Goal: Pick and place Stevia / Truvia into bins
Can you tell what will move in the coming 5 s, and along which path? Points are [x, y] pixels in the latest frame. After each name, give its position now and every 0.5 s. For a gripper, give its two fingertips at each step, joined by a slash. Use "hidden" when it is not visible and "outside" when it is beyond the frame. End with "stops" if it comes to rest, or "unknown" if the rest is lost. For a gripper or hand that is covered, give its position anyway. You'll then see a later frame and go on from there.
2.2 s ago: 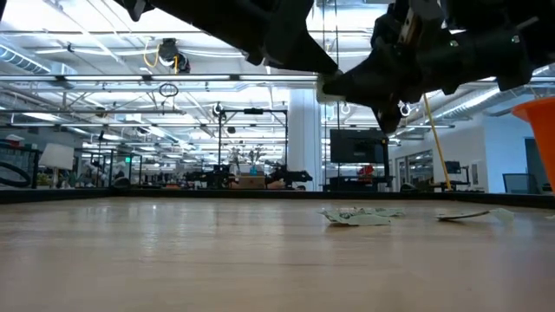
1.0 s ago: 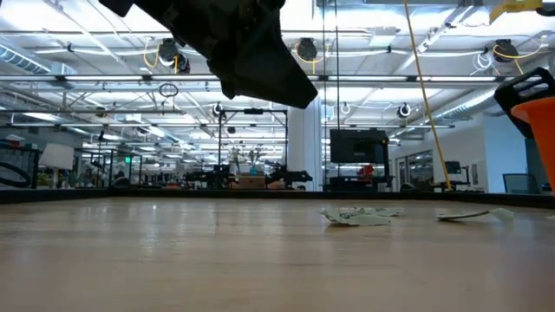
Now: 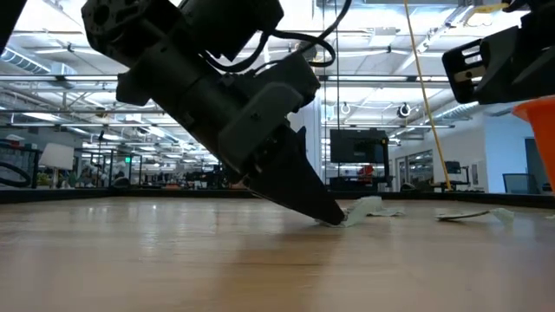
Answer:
pale green sweetener packet: [354, 212] [369, 162] [383, 111] [398, 61] [408, 64] [418, 66] [428, 69] hidden hidden hidden hidden
robot's left gripper: [324, 226]/[331, 228] [332, 210]/[332, 210] [386, 63]/[386, 62] [393, 44]/[393, 43] [391, 53]/[391, 52] [391, 56]/[391, 54] [382, 88]/[389, 61] [345, 147]/[356, 137] [339, 159]/[351, 151] [341, 183]/[354, 176] [347, 198]/[361, 191]
robot's right gripper: [516, 91]/[487, 97] [420, 119]/[407, 117] [409, 81]/[390, 81] [422, 73]/[400, 74] [409, 65]/[390, 66] [402, 70]/[400, 70] [430, 78]/[429, 78] outside outside outside outside

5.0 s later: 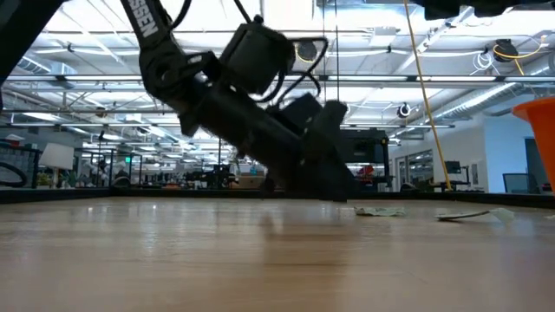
pale green sweetener packet: [380, 211] [379, 208] [367, 180] [334, 114] [329, 99] [333, 98] [374, 94] [506, 19] hidden hidden hidden
robot's left gripper: [347, 198]/[361, 191] [353, 209]/[360, 206] [355, 178]/[355, 177] [316, 102]/[316, 102] [315, 93]/[315, 93] [321, 91]/[321, 91] [319, 93]/[327, 93] [308, 107]/[321, 110] [316, 115]/[329, 115] [329, 124]/[339, 120] [325, 129]/[335, 126]
robot's right gripper: outside outside/[405, 1] [415, 31]/[404, 37] [365, 88]/[366, 95] [340, 92]/[342, 101] [339, 95]/[339, 96] [353, 114]/[353, 114] outside outside outside/[532, 116] outside

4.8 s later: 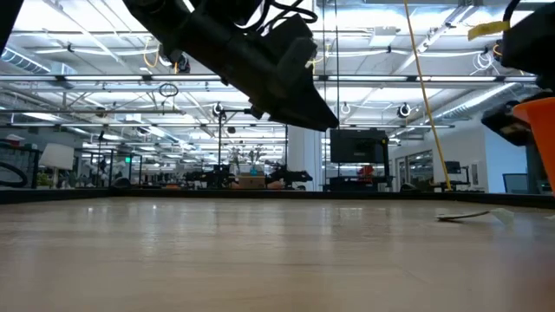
pale sweetener packet: [552, 218] [552, 223] [545, 193] [549, 104] hidden hidden hidden hidden hidden hidden hidden
curled pale sweetener packet: [476, 215] [476, 215] [476, 215] [476, 215] [476, 215] [476, 215] [477, 216] [475, 216] [480, 161] [530, 77] hidden
robot's left gripper: [326, 128]/[336, 125] [324, 131]/[334, 128] [324, 131]/[334, 128] [323, 132]/[333, 130] [320, 136]/[330, 134] [321, 136]/[330, 134] [321, 136]/[330, 134] [320, 136]/[329, 134] [320, 136]/[329, 135] [319, 138]/[328, 136] [325, 130]/[335, 126]
robot's right gripper: outside/[546, 166] outside outside [550, 84]/[549, 84] outside [498, 151]/[474, 151] [501, 188]/[479, 185] [503, 216]/[482, 211] [476, 203]/[476, 203] outside outside

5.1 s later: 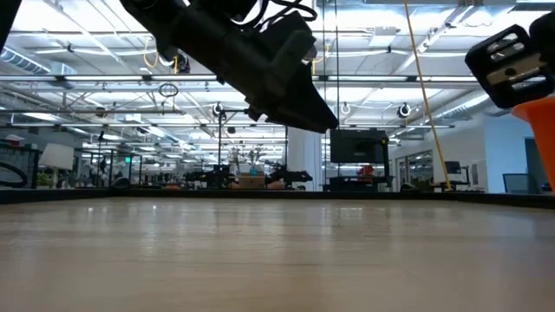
robot's left gripper: [326, 130]/[336, 125] [277, 87]/[282, 79] [196, 22]/[195, 7] [148, 45]/[143, 30] [132, 76]/[123, 61] [134, 90]/[122, 75] stops
robot's right gripper: outside outside outside outside [496, 20]/[479, 32] [496, 28]/[479, 37] [494, 53]/[477, 63] [507, 58]/[488, 69] stops

